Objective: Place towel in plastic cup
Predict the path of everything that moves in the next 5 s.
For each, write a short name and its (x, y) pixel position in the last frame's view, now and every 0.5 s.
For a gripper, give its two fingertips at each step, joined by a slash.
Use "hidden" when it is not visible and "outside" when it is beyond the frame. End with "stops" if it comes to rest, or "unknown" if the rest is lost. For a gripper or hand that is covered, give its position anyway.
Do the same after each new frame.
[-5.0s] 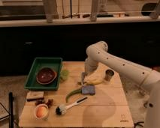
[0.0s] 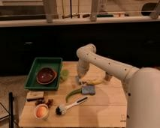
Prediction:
gray towel: (78, 79) (78, 79) (74, 79) (69, 77) (65, 76) (64, 75) (63, 74) (63, 74) (64, 74) (65, 75) (65, 75)
robot's right gripper: (82, 79)/(78, 75) (82, 79)/(78, 75) (76, 75)/(75, 74) (72, 74)/(71, 73) (69, 72)/(68, 71) (66, 70)/(66, 70) (65, 70)/(63, 69) (68, 71)/(59, 67) (71, 72)/(57, 65) stops

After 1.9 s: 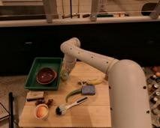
gray towel: (66, 76) (64, 75) (63, 74) (63, 74) (63, 74) (65, 75) stops
robot's right gripper: (69, 72)/(68, 72) (67, 71)/(66, 70) (65, 70)/(64, 69) (67, 71)/(60, 67) (71, 72)/(57, 65) (71, 71)/(57, 65) (71, 71)/(57, 64) stops

